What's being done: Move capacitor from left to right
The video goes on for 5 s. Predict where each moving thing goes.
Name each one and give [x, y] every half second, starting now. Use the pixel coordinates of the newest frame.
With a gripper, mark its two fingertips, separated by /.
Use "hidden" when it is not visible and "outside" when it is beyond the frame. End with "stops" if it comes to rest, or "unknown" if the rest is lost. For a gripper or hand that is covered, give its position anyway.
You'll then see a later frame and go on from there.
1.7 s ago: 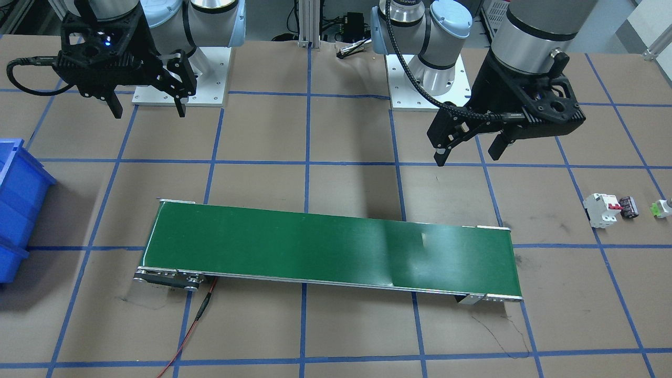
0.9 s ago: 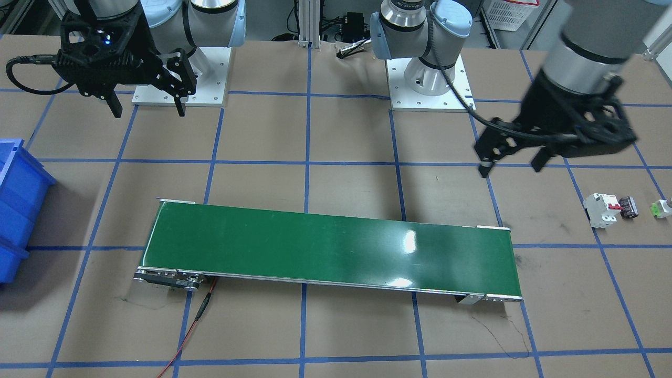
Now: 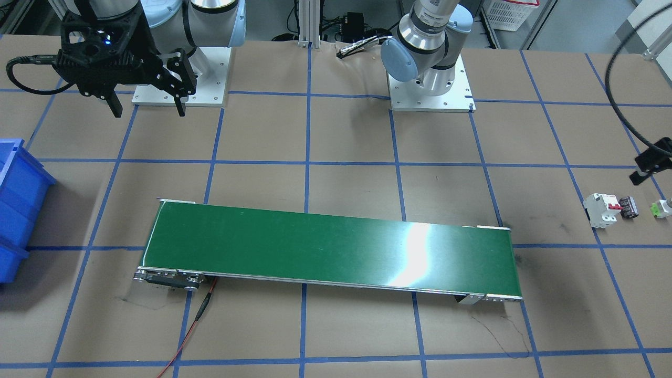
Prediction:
dark cylindrical capacitor: [628, 207] [628, 207] [628, 207] [628, 207] [629, 207] [633, 206] [637, 205] [631, 210] [610, 225] [589, 239] [546, 250]
robot's left gripper: outside/[638, 180] outside/[659, 208] outside/[644, 214] outside/[639, 211] [657, 212]/[625, 209] [646, 210]/[619, 208] [639, 207]/[626, 206] [663, 200]/[650, 199] outside [625, 228]/[607, 229] [541, 251]/[524, 252]

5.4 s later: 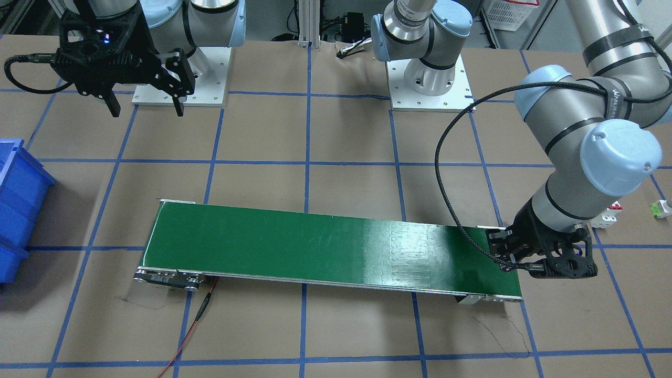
dark cylindrical capacitor: [504, 258] [494, 268] [485, 278] [482, 272] [476, 268] [466, 265] [448, 263] [431, 261] [411, 259] [391, 258] [371, 256]
robot's left gripper: [515, 256]/[498, 257] [504, 273]/[489, 273] [498, 282]/[482, 281] [494, 271]/[478, 271] [491, 267]/[476, 267] [481, 263]/[466, 262] [492, 258]/[450, 258] [507, 223]/[459, 226] [520, 169]/[470, 177] [504, 145]/[454, 154] [501, 145]/[450, 154]
robot's right gripper: [180, 114]/[121, 115] [180, 114]/[121, 115] [180, 114]/[121, 114] [173, 118]/[111, 119] [171, 143]/[112, 143] [174, 175]/[121, 175] [203, 200]/[155, 203] [216, 210]/[178, 215] [212, 224]/[173, 230] [216, 228]/[180, 233] [214, 230]/[178, 234]

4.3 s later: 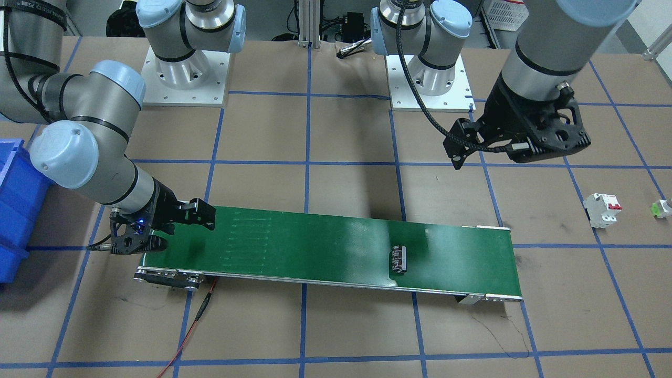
dark cylindrical capacitor: [399, 258] [380, 257] [360, 255] [340, 254] [320, 252] [301, 251] [281, 250] [262, 248] [242, 247] [215, 244] [161, 235]
robot's left gripper: [509, 155]/[460, 165] [502, 144]/[451, 152] stops
robot's right gripper: [213, 225]/[176, 230] [217, 229]/[182, 234] [213, 230]/[176, 234] [212, 230]/[176, 235] [207, 232]/[169, 237] [209, 234]/[172, 238] [227, 232]/[190, 233] [250, 230]/[213, 231] [249, 232]/[210, 232] [235, 235]/[199, 236] [215, 238]/[200, 239]

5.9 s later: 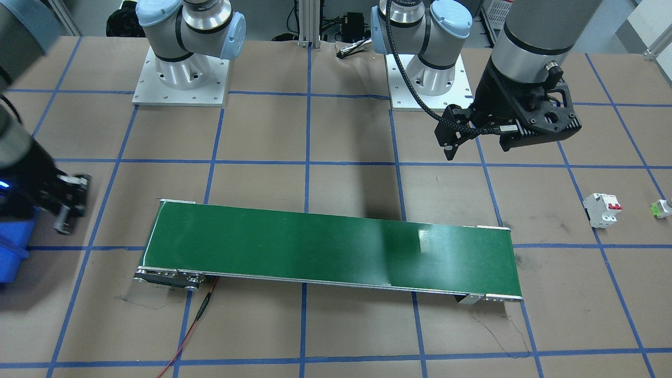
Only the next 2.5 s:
robot's right gripper: [86, 214]/[67, 216] outside outside outside outside [103, 115]/[44, 128]

